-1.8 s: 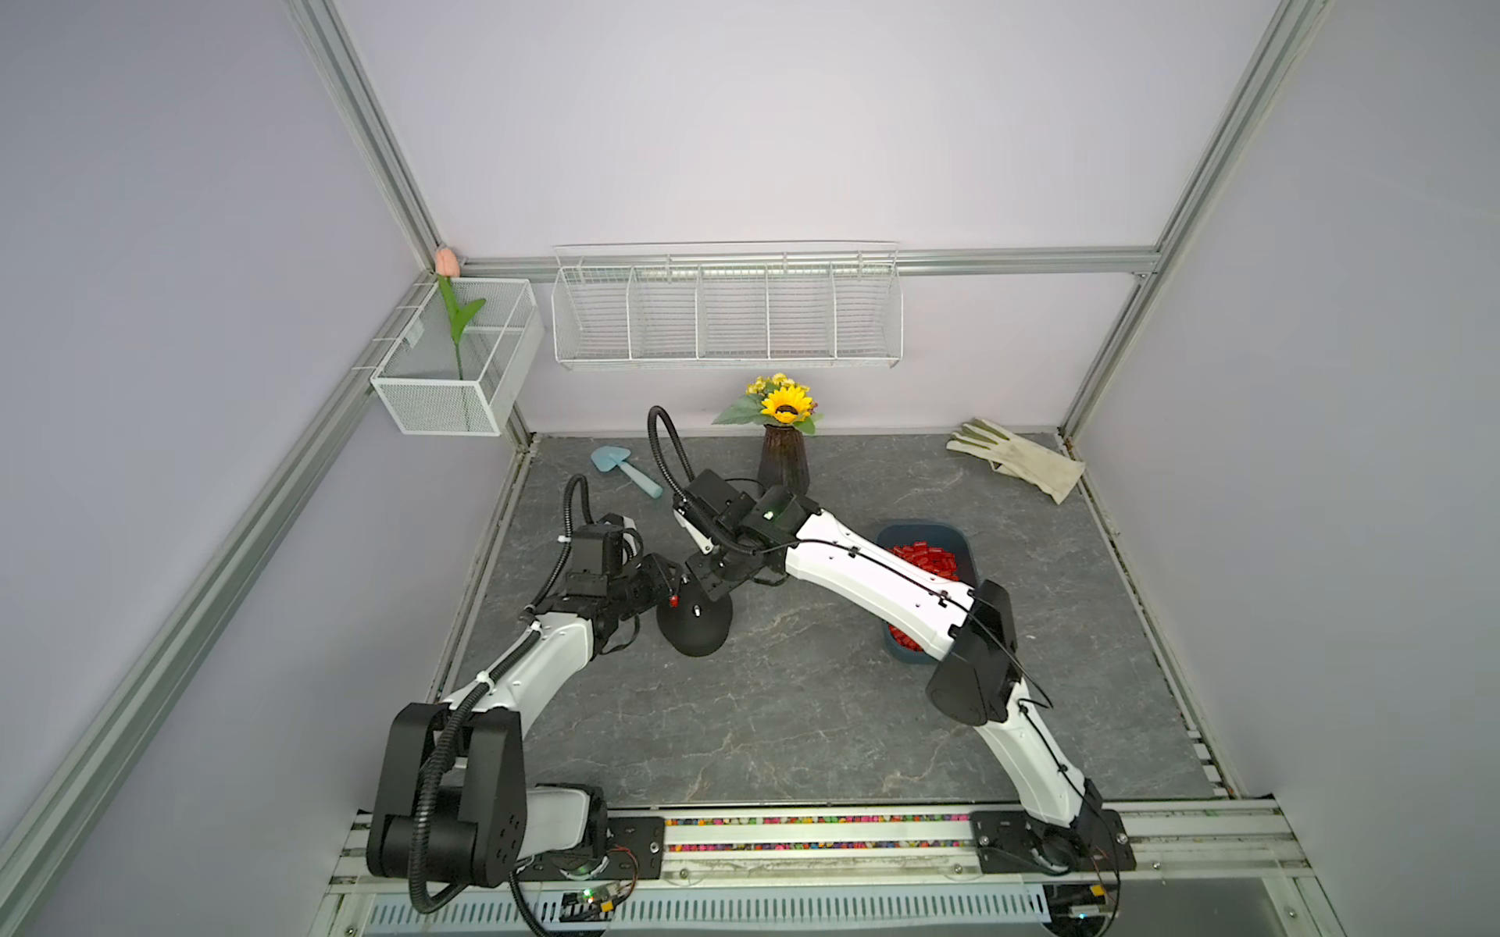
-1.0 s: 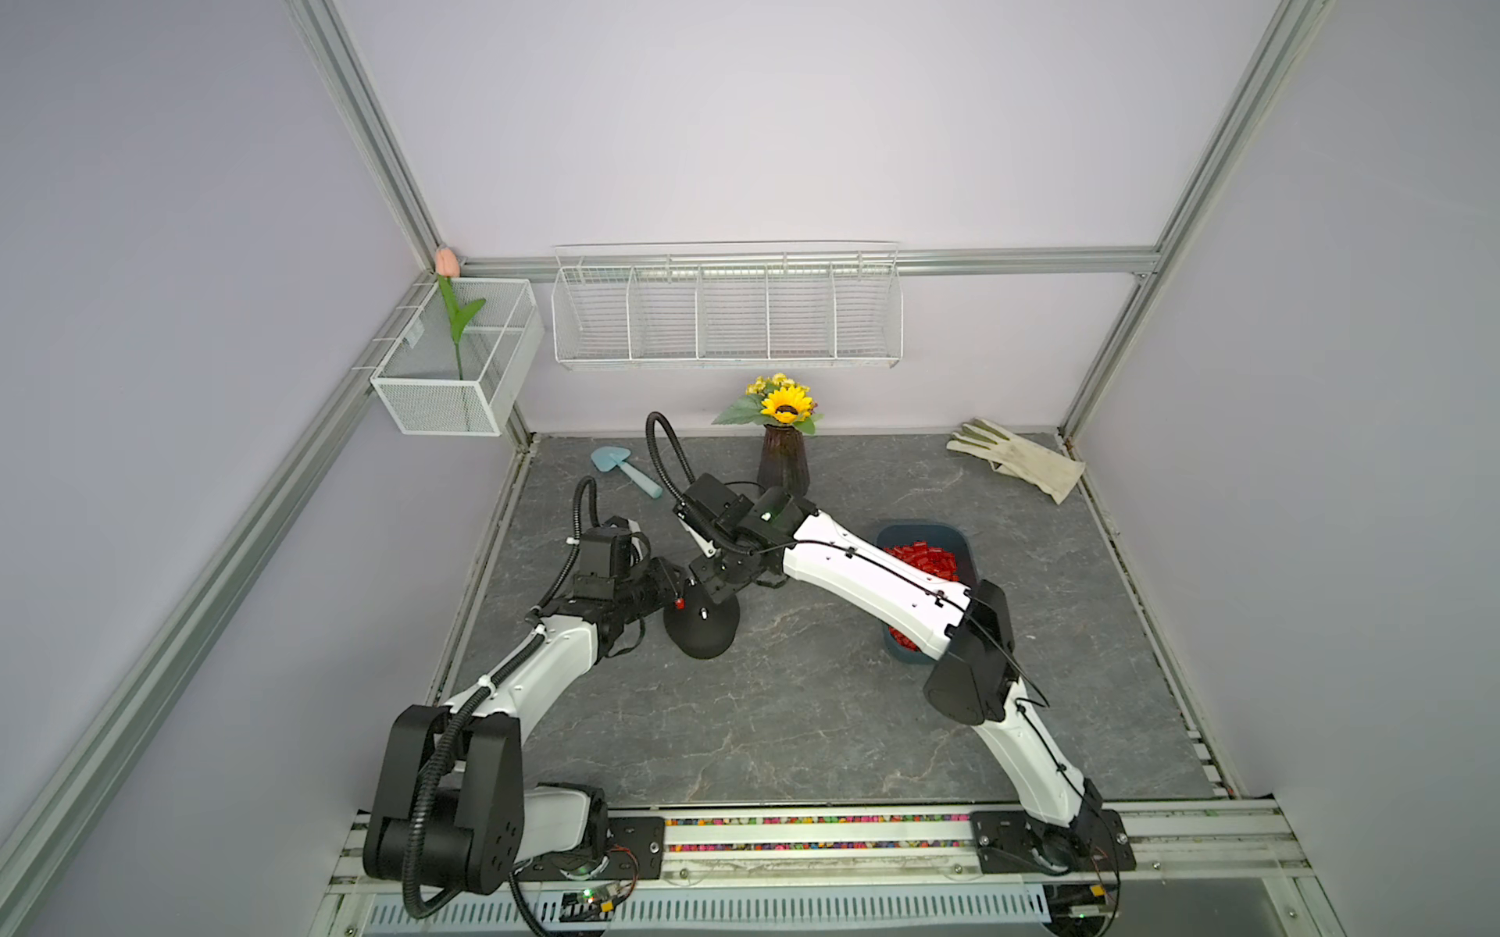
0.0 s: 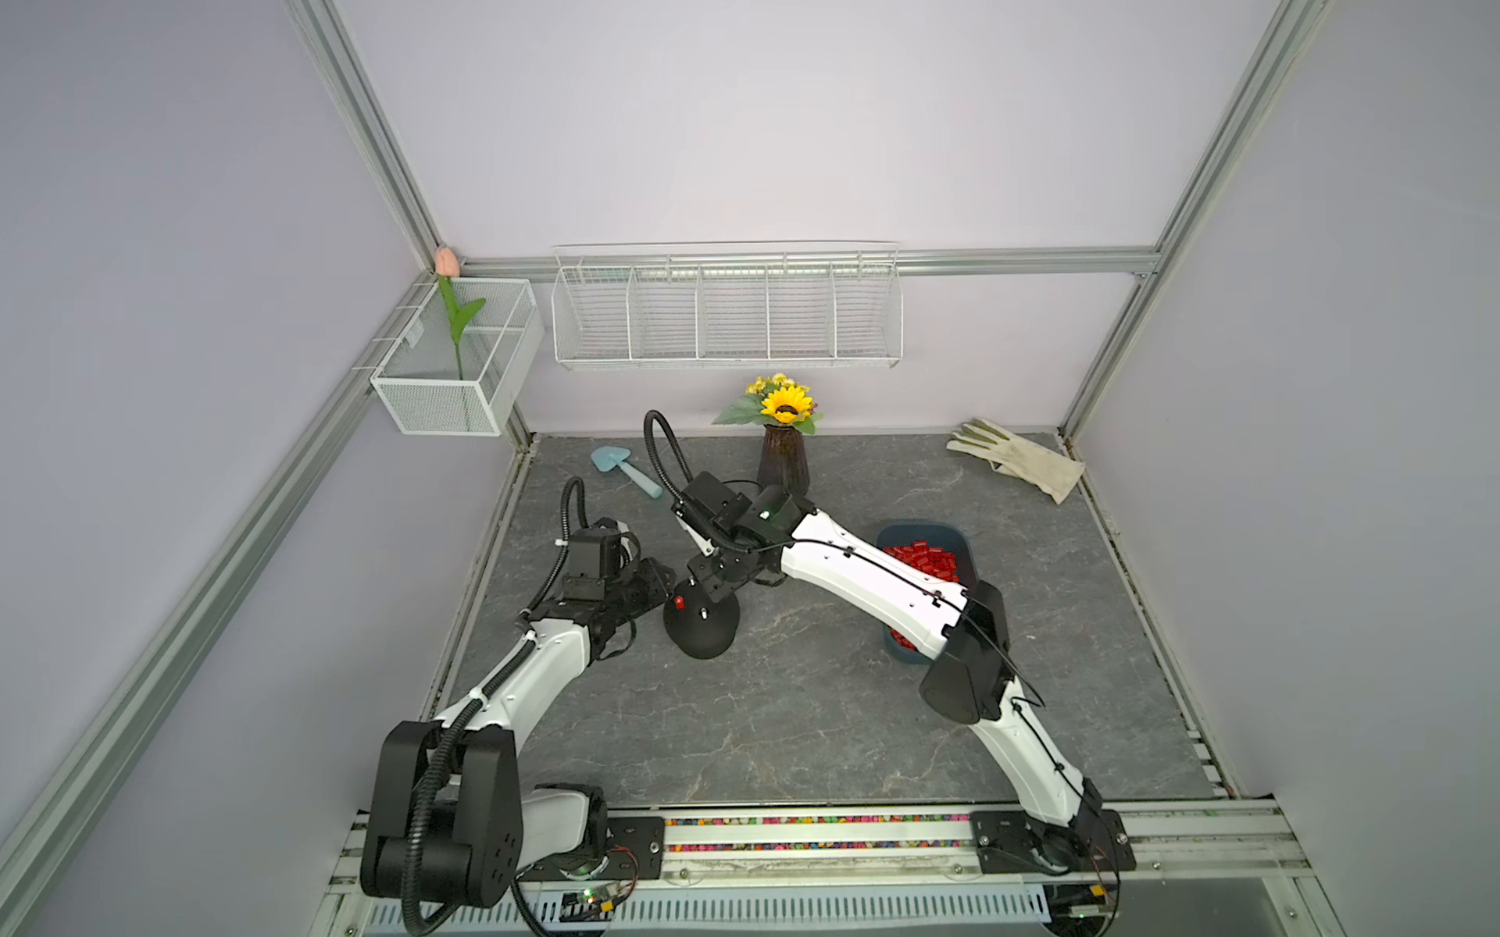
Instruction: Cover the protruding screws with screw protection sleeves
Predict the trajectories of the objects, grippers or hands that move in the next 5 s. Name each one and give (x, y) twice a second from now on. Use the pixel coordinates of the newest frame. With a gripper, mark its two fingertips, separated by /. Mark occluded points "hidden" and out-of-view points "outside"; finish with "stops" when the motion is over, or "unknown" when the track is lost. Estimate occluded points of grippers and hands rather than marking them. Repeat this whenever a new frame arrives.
robot's right gripper: (715, 577)/(719, 575) (716, 581)/(720, 578) (715, 585)/(719, 582) (714, 586)/(719, 582) (711, 589)/(727, 577) (712, 587)/(726, 577) (719, 584)/(726, 579) (719, 584)/(726, 579) (731, 577)/(740, 571) (845, 550)/(856, 546) (913, 555)/(925, 553)

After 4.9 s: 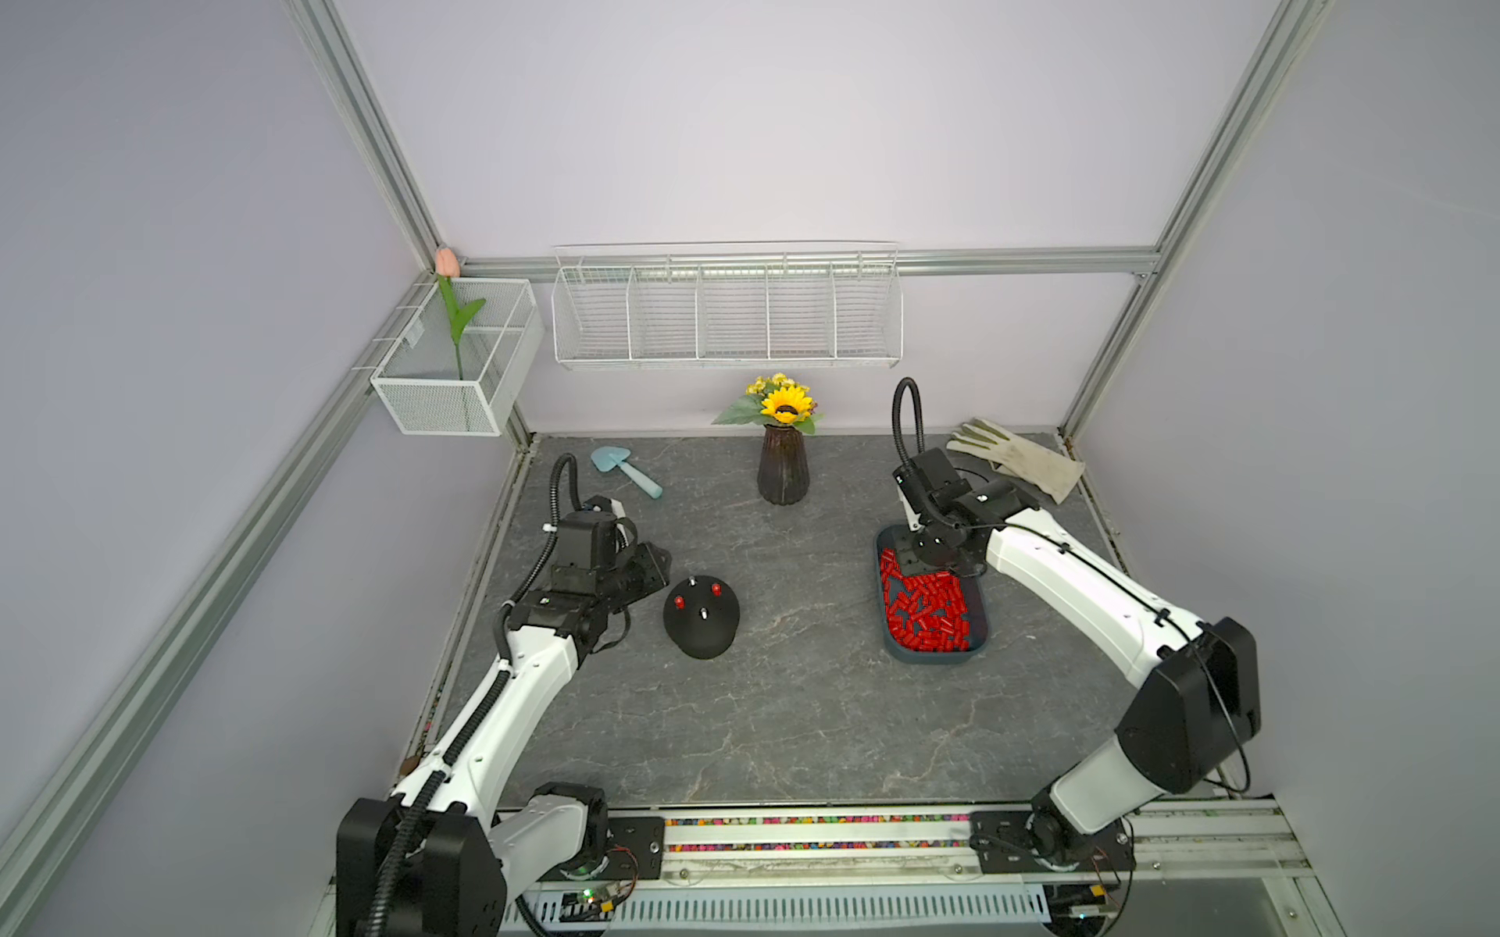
robot's right gripper: (910, 558)/(922, 555) (907, 567)/(916, 566) (905, 579)/(913, 577) stops

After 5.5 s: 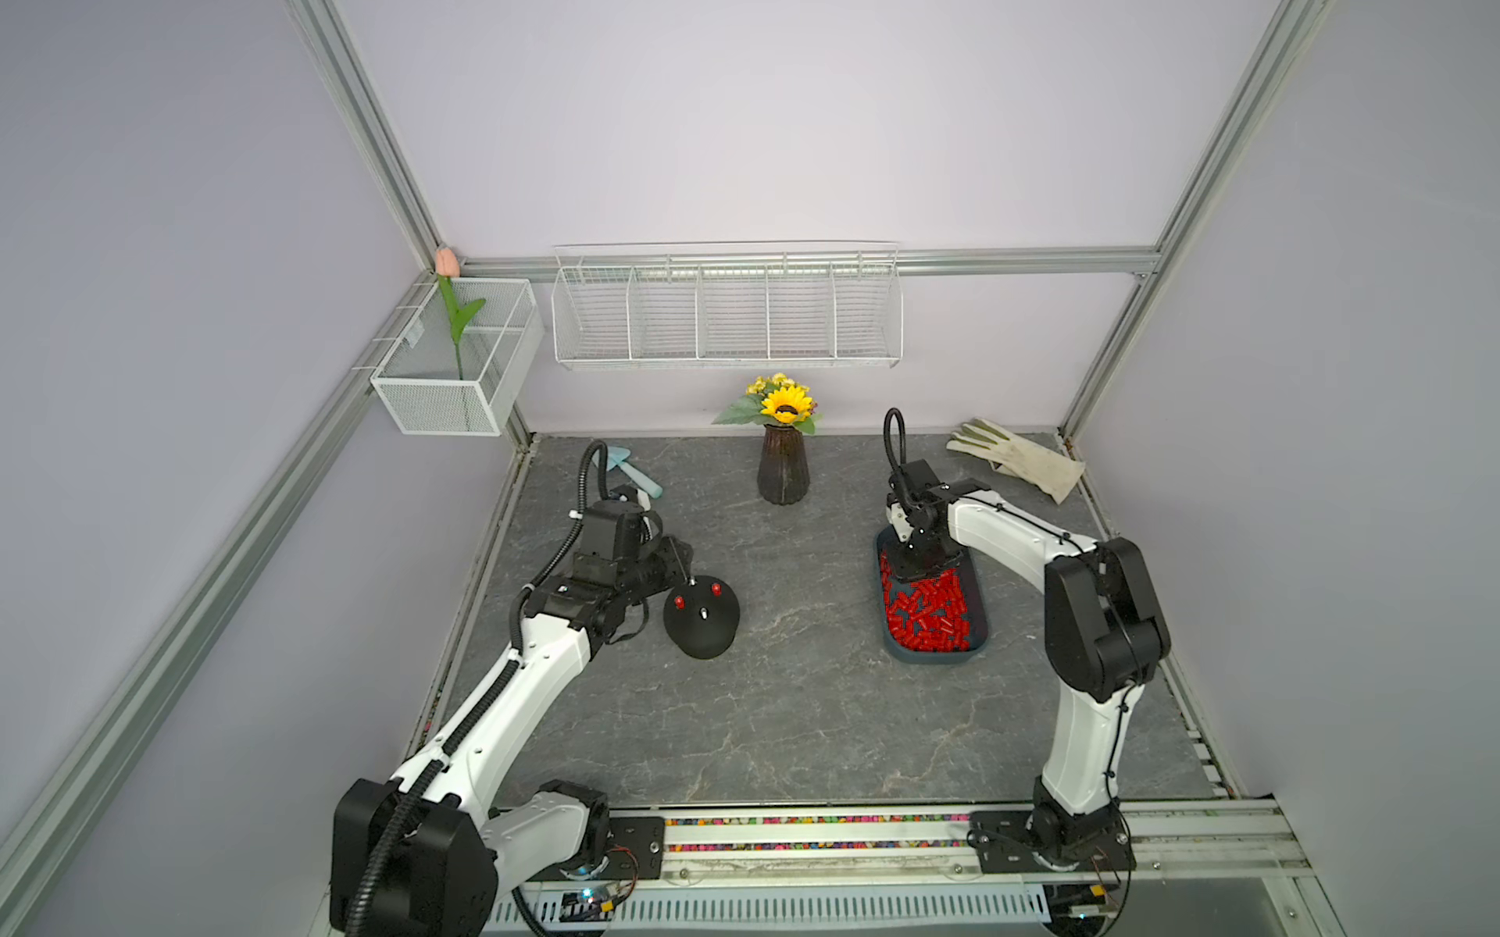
robot's left gripper: (675, 557)/(691, 551) (783, 556)/(799, 553) (861, 562)/(877, 560) (897, 577)/(920, 576) (914, 556)/(940, 557) (916, 548)/(942, 548) (915, 546)/(941, 545) (911, 542)/(936, 541) (905, 539)/(930, 538) (903, 537)/(927, 535) (886, 561)/(910, 559)
robot's right gripper: (904, 577)/(911, 575) (921, 556)/(929, 555) (931, 535)/(939, 534) (928, 528)/(936, 529) stops

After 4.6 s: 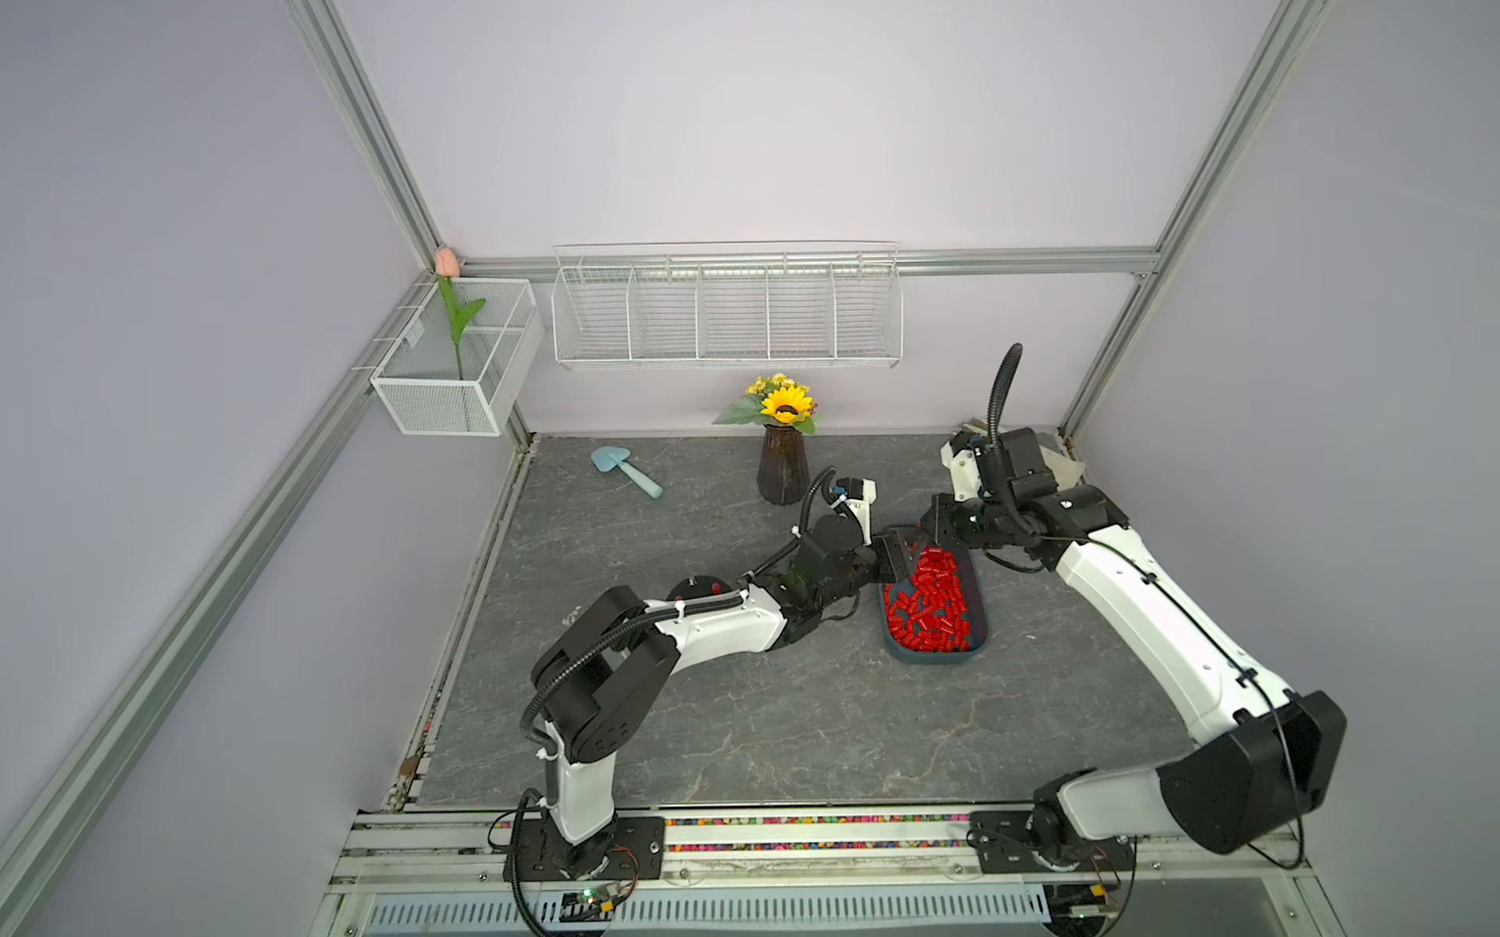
black dome with screws: (701, 616) (701, 616) (701, 616) (701, 616) (701, 616) (703, 617) (714, 620) (734, 626) (748, 630) stops
red screw sleeve: (715, 590) hidden hidden (715, 590) (715, 590) (717, 591) (731, 594) (752, 602) hidden hidden hidden
red screw sleeve: (923, 541) (923, 536) (894, 535) (827, 548) (782, 565) (767, 572) (758, 573) (752, 583) (750, 597) (745, 614) (748, 623)
robot's left gripper: (903, 537)/(927, 535) (879, 564)/(903, 563) (793, 519)/(819, 511) (637, 530)/(662, 512) (634, 567)/(657, 549) (647, 608)/(669, 590) (655, 619)/(674, 600) (683, 619)/(701, 601) stops
robot's right gripper: (922, 523)/(929, 524) (922, 523)/(929, 523) (898, 524)/(905, 523) (817, 545)/(824, 543) (781, 556)/(788, 554) (766, 565)/(773, 562) (759, 565)/(766, 562) (752, 575)/(759, 572) (754, 591)/(761, 587) (750, 611)/(757, 608) (749, 623)/(756, 619)

